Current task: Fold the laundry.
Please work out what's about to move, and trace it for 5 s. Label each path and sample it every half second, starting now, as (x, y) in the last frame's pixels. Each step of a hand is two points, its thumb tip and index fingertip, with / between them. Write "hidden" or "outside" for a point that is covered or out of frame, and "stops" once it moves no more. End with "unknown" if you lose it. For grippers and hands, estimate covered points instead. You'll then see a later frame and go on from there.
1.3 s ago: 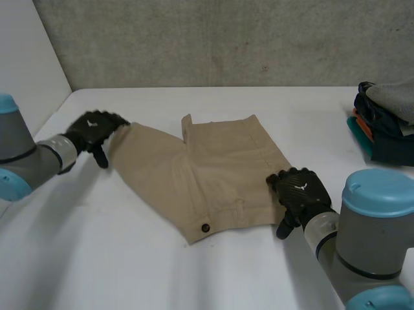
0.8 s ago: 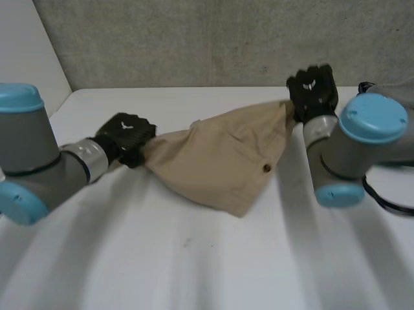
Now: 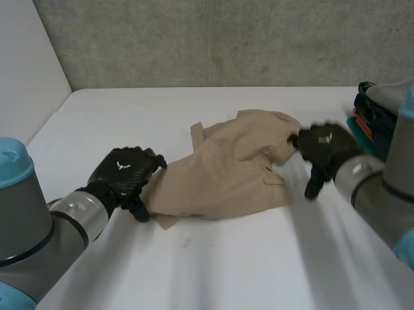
khaki shorts: (222, 168) (216, 148) (210, 128) (204, 108) (217, 56) (219, 111) (221, 161) (223, 188) (223, 165) (223, 160) (230, 166)
left robot hand: (144, 218)/(164, 166) (128, 166)/(143, 123) (112, 113)/(122, 81) (96, 61)/(102, 38) outside (156, 162)/(171, 127) (151, 199)/(170, 163) (151, 221)/(173, 182) (170, 143)/(186, 103) (170, 151)/(188, 99) (160, 144)/(174, 84)
right robot hand: (310, 196)/(290, 139) (316, 149)/(301, 106) (322, 101)/(311, 72) (329, 54)/(321, 38) outside (279, 136)/(269, 106) (300, 184)/(283, 154) (314, 218)/(292, 186) (281, 148)/(269, 107) (299, 181)/(294, 157) (274, 145)/(261, 116)

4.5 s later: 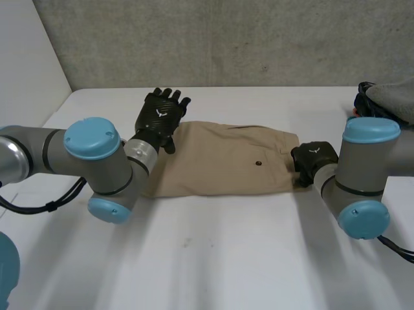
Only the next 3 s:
khaki shorts: (223, 160) (230, 165) (205, 170) (206, 174) (204, 174) (202, 173) (198, 156)
left robot hand: (171, 151)/(188, 99) (160, 144)/(175, 84) (149, 144)/(160, 81) (187, 145)/(199, 87) (177, 147)/(195, 92) (196, 141)/(227, 78) (201, 141)/(235, 76)
right robot hand: (300, 183)/(295, 158) (275, 146)/(262, 118) (186, 190)/(156, 154) (239, 154)/(225, 97) (245, 159)/(228, 103) (226, 192)/(209, 140) (214, 157)/(203, 123)

